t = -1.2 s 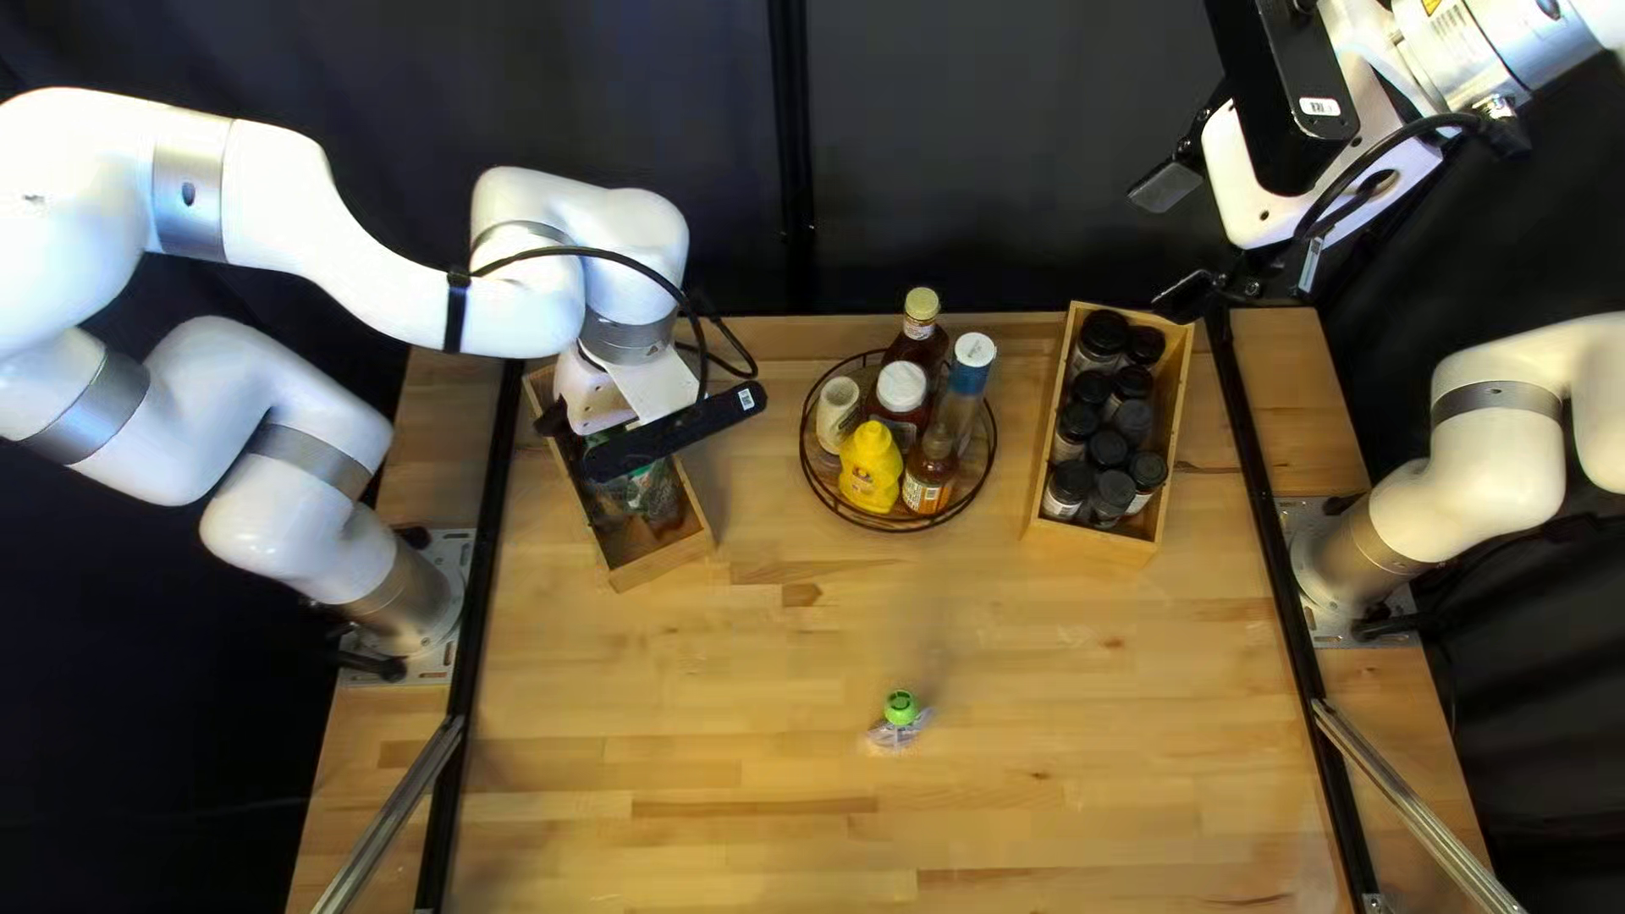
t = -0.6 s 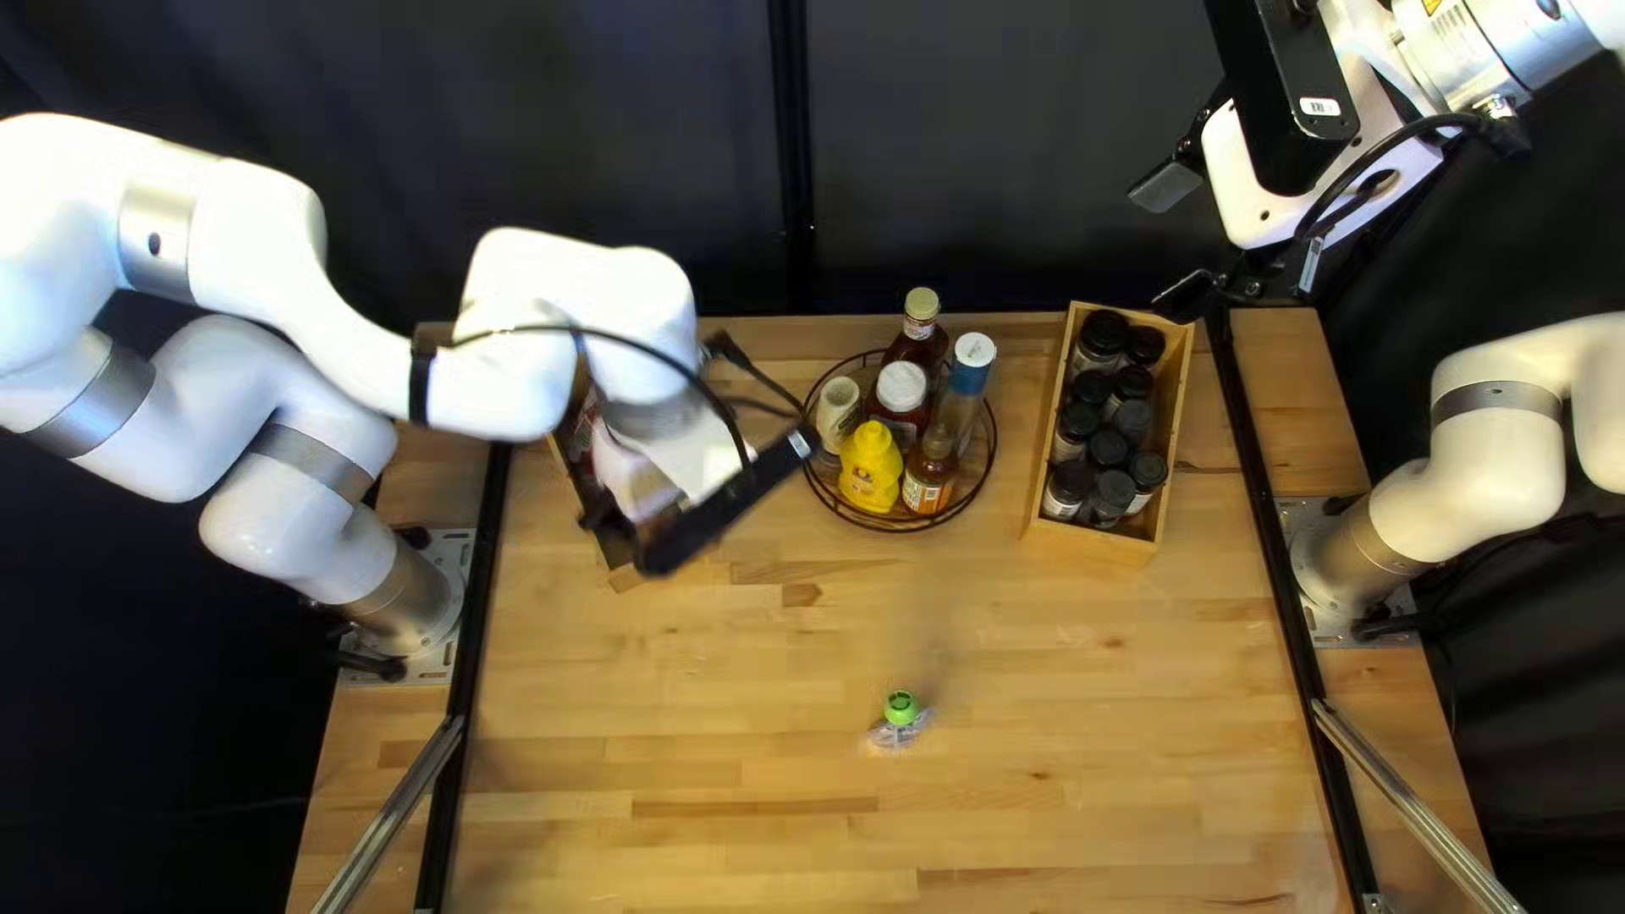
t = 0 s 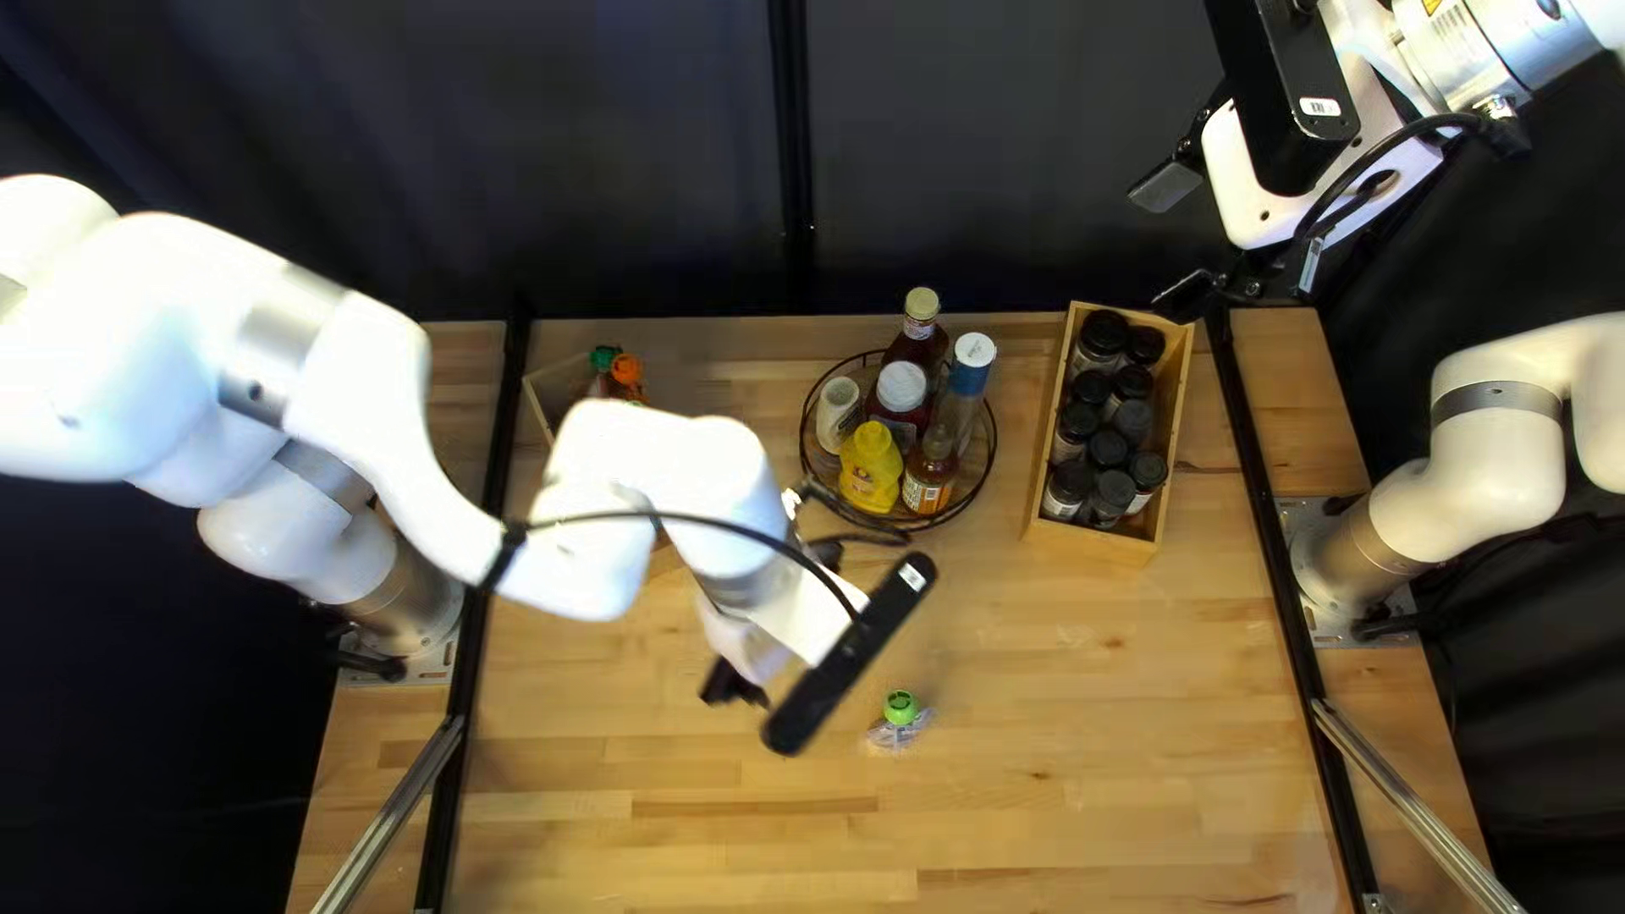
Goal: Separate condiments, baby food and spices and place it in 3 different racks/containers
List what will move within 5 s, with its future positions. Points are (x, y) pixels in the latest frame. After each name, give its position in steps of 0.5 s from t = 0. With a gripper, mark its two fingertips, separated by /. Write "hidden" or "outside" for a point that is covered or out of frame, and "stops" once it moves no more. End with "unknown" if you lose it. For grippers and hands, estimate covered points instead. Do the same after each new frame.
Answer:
small green-capped bottle: (896, 721) (896, 721) hidden hidden (797, 688) (666, 615) (608, 524) (588, 474) (601, 463) (614, 457) (614, 457)
left gripper: (714, 703)/(762, 655) (816, 784)/(833, 709) (909, 801)/(901, 713) (909, 773)/(902, 723) (792, 732)/(796, 686) (636, 644)/(658, 605) (582, 535)/(619, 507) (566, 477)/(608, 455) (578, 471)/(623, 446) (604, 496)/(656, 464) (676, 575)/(710, 562)

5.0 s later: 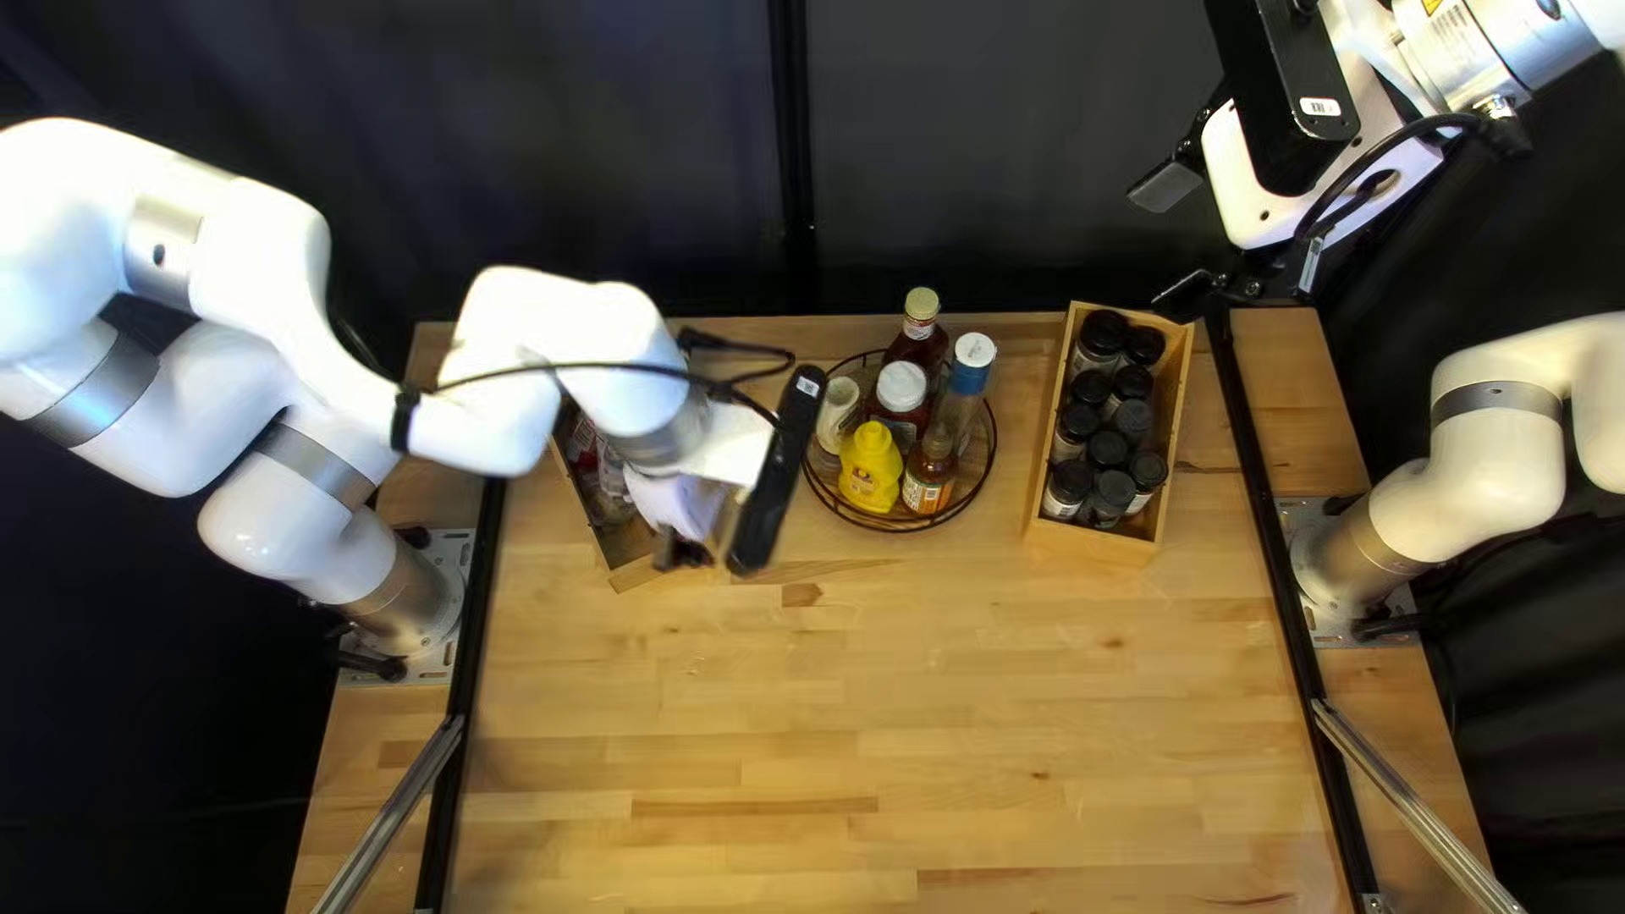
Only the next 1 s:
left gripper: (668, 566)/(701, 554) (704, 563)/(751, 547) (627, 431)/(694, 425)

